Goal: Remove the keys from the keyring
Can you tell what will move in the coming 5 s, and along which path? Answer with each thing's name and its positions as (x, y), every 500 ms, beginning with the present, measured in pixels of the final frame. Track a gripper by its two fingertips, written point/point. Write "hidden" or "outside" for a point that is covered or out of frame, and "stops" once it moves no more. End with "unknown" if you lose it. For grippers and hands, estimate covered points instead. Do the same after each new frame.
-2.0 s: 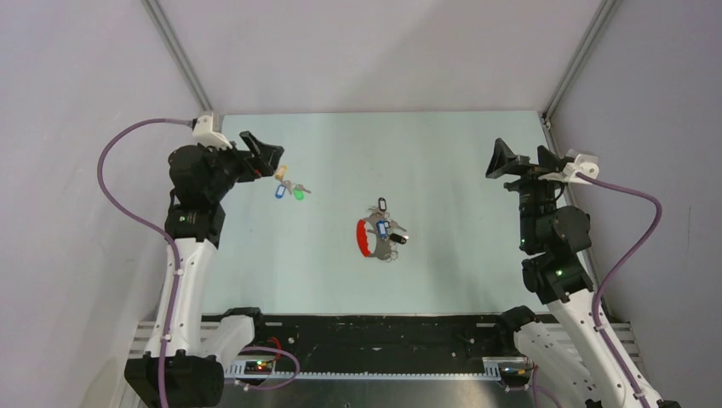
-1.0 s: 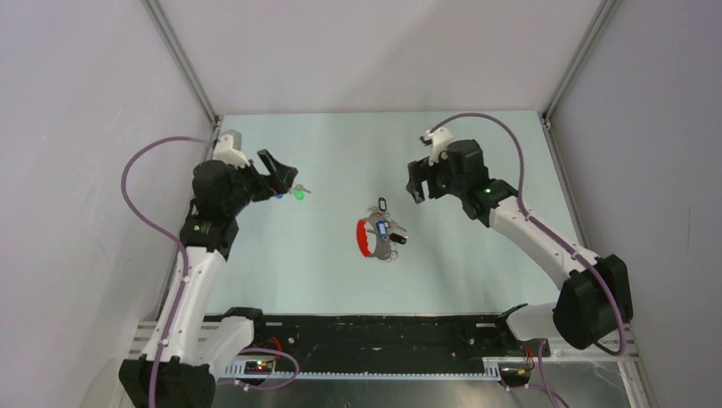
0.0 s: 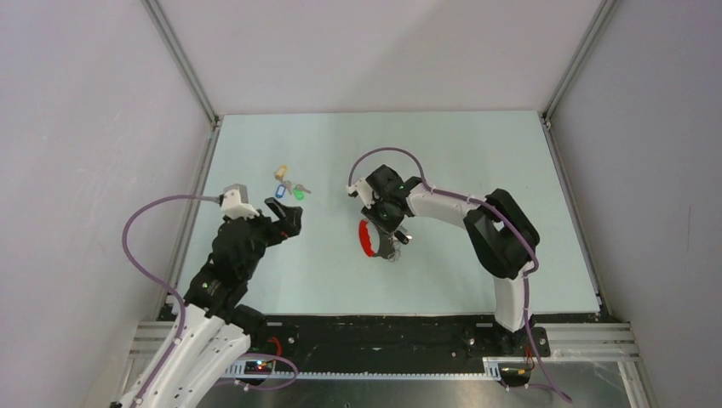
red-handled metal keyring with tagged keys: (380, 236) (394, 230) (383, 220) (380, 225) (374, 221) (378, 222) (377, 229) (377, 228) (345, 224) (362, 238) (369, 246)
robot's left gripper: (272, 218)/(300, 208) (300, 215)/(327, 211) (336, 204)/(361, 213) (365, 205)/(382, 227) (372, 211)/(382, 225) (381, 221)/(381, 221) (380, 226)/(380, 226) (374, 222)/(374, 223) (348, 216)/(348, 217) (370, 236)/(370, 236) (375, 239)/(375, 239)
robot's right gripper: (383, 232)/(386, 227) (383, 209)/(383, 209) (386, 203)/(386, 203) (382, 197)/(382, 197) (378, 200)/(378, 200) (386, 205)/(388, 202) (394, 216)/(404, 194) (411, 213)/(425, 188) (414, 221)/(423, 200) (385, 240)/(388, 224) (375, 239)/(376, 235)

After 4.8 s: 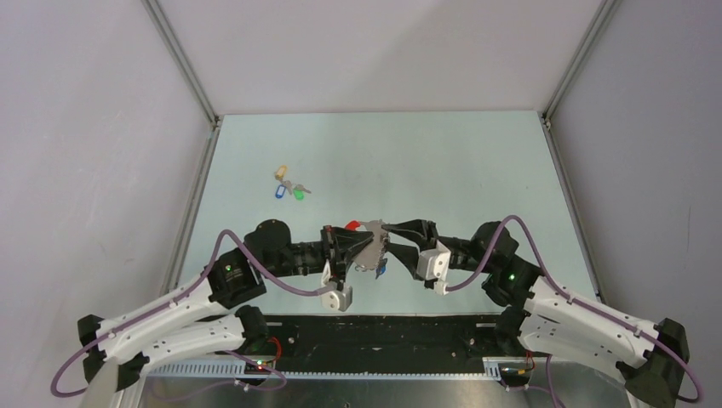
red-handled metal keyring with tagged keys: (368, 243) (370, 250) (382, 225) (406, 200) (413, 188) (404, 184) (400, 184) (398, 184) (395, 185) (391, 187) (388, 188)
robot's left gripper: (375, 238)/(375, 238) (375, 238)/(376, 243) (374, 217)/(377, 231) (373, 196)/(384, 229) (387, 205)/(396, 247) (399, 205)/(409, 244) (374, 181)/(398, 206) (388, 197)/(405, 226) (398, 208)/(409, 233) (401, 205)/(409, 224) (401, 207)/(406, 218)
robot's right gripper: (378, 243)/(380, 228) (379, 241)/(379, 241) (397, 219)/(397, 218) (423, 198)/(424, 198) (428, 193)/(428, 192) (415, 192)/(415, 192) (412, 191)/(413, 191) (410, 191)/(410, 190) (408, 193)/(408, 192) (404, 194)/(404, 194) (402, 195)/(403, 195)

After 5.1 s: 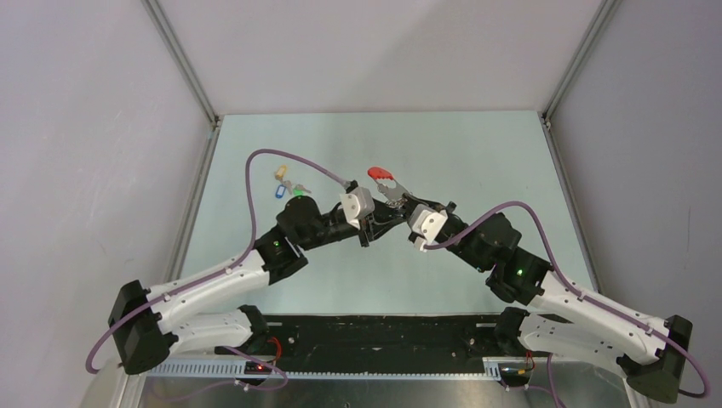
red-handled metal keyring with tagged keys: (388, 188) (394, 201) (377, 217) (383, 238) (372, 237) (365, 235) (366, 224) (367, 213) (368, 209) (371, 201) (374, 192)
robot's left gripper: (403, 210)/(406, 217) (404, 206)/(404, 206) (380, 196)/(380, 196) (367, 214)/(367, 214) (365, 215)/(365, 215) (367, 215)/(367, 215) (365, 198)/(365, 198) (354, 191)/(354, 191) stops
robot's right gripper: (402, 196)/(402, 195) (414, 187)/(416, 185) (421, 197)/(442, 173) (413, 216)/(422, 197) (395, 234)/(396, 215) (383, 243)/(385, 220) (382, 224)/(390, 199) (373, 217)/(383, 194) (359, 220)/(370, 194) (350, 210)/(360, 193) (377, 184)/(377, 184)

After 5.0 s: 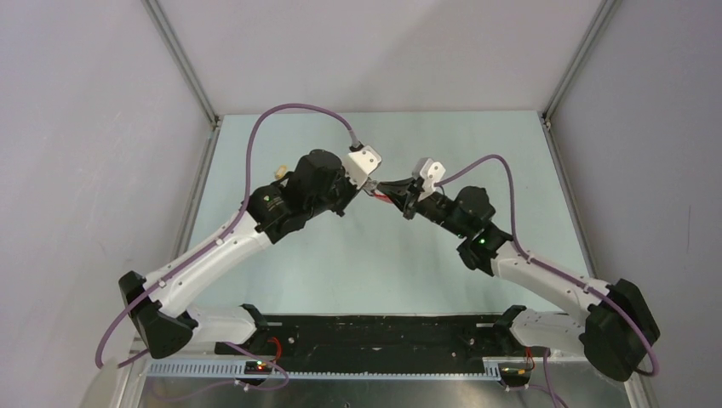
red-handled metal keyring with tagged keys: (375, 192) (385, 199) (367, 209) (370, 211) (370, 214) (372, 215) stops
robot's left gripper: (353, 188)/(353, 188) (361, 190)/(361, 190) (354, 191)/(354, 191) (360, 196)/(360, 196) (364, 200)/(364, 200) (366, 202)/(366, 202) (368, 204)/(368, 204) (370, 207)/(370, 207) (371, 208)/(371, 208) (365, 203)/(365, 203) (367, 205)/(367, 205)
robot's right gripper: (379, 183)/(379, 183) (394, 190)/(394, 190) (389, 218)/(392, 199) (390, 215)/(392, 204) (370, 221)/(371, 218) (366, 221)/(368, 213) (365, 220)/(370, 206) (366, 217)/(371, 203) (369, 210)/(370, 209) (373, 209)/(373, 209) (376, 210)/(376, 210)

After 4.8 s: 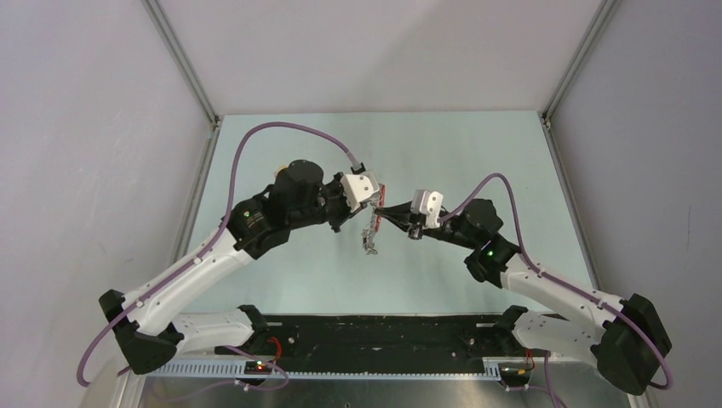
red-handled metal keyring with tagged keys: (375, 219) (369, 221) (372, 226) (375, 228) (373, 233) (385, 242) (378, 245) stops
robot's left gripper: (366, 204)/(366, 204) (367, 205)/(367, 205) (368, 209)/(368, 209) (370, 214)/(370, 214) (369, 214)/(369, 214) (373, 229)/(373, 229) stops
robot's right gripper: (375, 210)/(375, 210) (370, 206)/(370, 206) (372, 202)/(372, 202) (370, 205)/(371, 203) (380, 208)/(382, 197) (387, 223)/(389, 210) (381, 233)/(381, 223) (374, 238)/(373, 230) (371, 237)/(370, 227) (380, 228)/(379, 217) (378, 217)/(379, 206)

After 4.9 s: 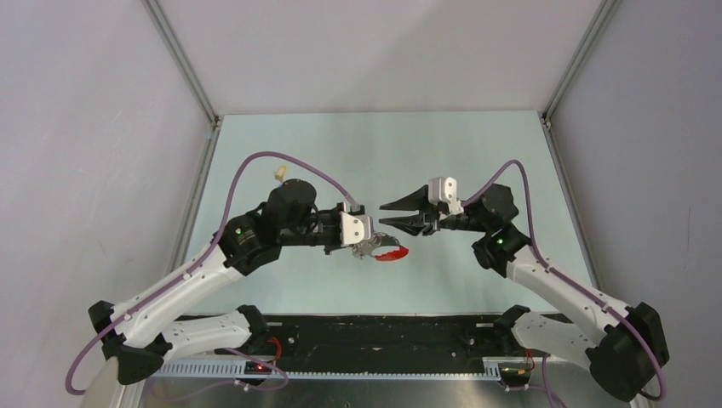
red-handled metal keyring with tagged keys: (381, 247) (377, 250) (365, 245) (356, 243) (355, 241) (355, 238) (358, 238) (363, 238) (366, 236) (380, 239) (390, 241)
robot's left gripper: (370, 233)/(370, 233) (369, 231)/(369, 231) (364, 223)/(364, 223) (364, 222)/(364, 222) (364, 222)/(364, 222) (362, 218)/(362, 218) (360, 215)/(360, 215) (361, 216)/(361, 216) (363, 213)/(363, 213) (376, 218)/(376, 218) (387, 229)/(387, 229)
robot's right gripper: (379, 218)/(380, 207) (370, 226)/(370, 217) (370, 237)/(369, 229) (368, 233)/(368, 228) (367, 231)/(366, 227) (367, 229)/(367, 229) (368, 250)/(364, 235) (377, 221)/(376, 214) (372, 218)/(374, 202) (408, 201)/(416, 189) (409, 221)/(411, 212)

